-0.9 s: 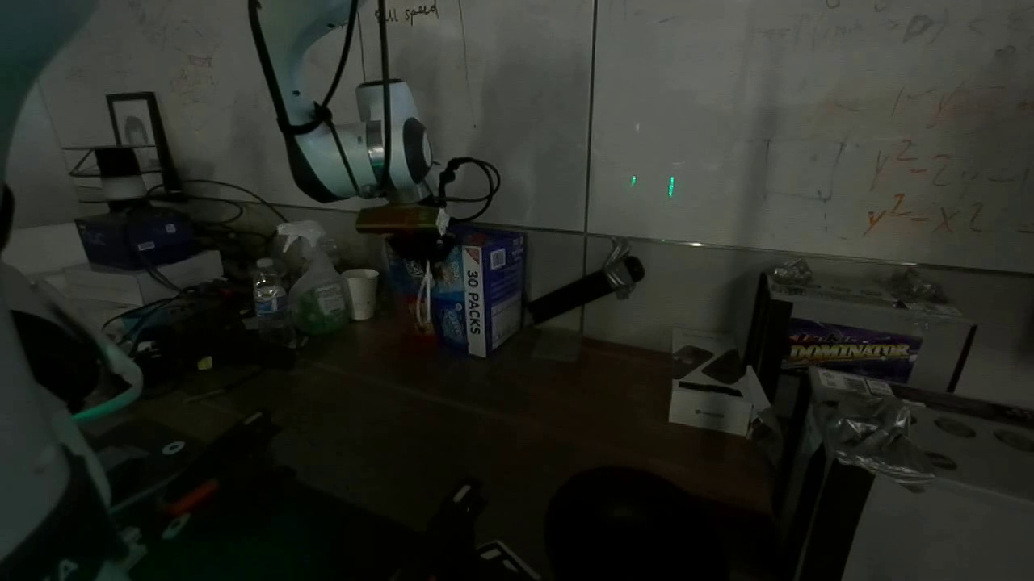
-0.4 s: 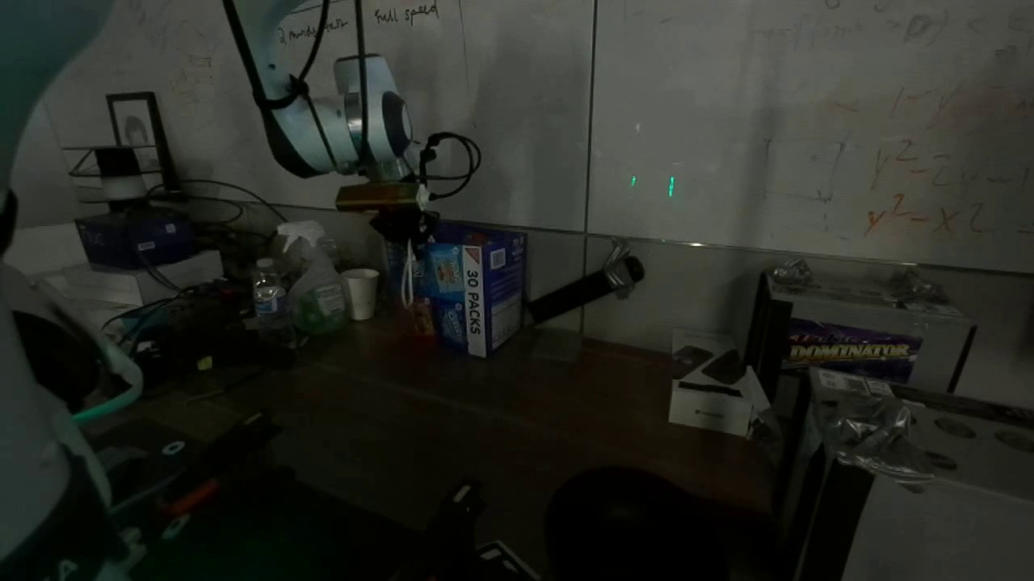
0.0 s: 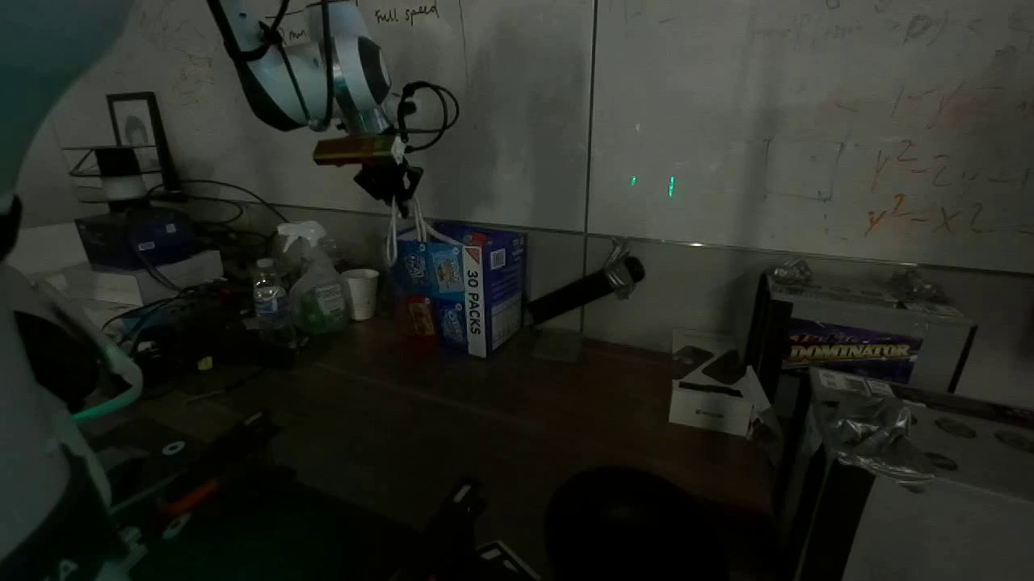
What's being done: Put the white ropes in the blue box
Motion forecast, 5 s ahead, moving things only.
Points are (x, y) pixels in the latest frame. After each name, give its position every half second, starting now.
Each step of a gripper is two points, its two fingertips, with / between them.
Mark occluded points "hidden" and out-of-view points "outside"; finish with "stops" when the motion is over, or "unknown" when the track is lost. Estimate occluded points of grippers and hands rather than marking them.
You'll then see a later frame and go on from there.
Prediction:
white ropes: (410, 234) (423, 206) (437, 218) (454, 229) hidden hidden hidden hidden hidden hidden hidden
gripper: (405, 217)/(400, 217) (413, 175)/(408, 175) (435, 186)/(431, 187) (461, 208)/(457, 208) (475, 217)/(463, 218) (484, 225)/(453, 229) (478, 182)/(439, 197) (418, 154)/(362, 163) (381, 115)/(308, 124) (399, 81)/(323, 93) (409, 84)/(334, 93)

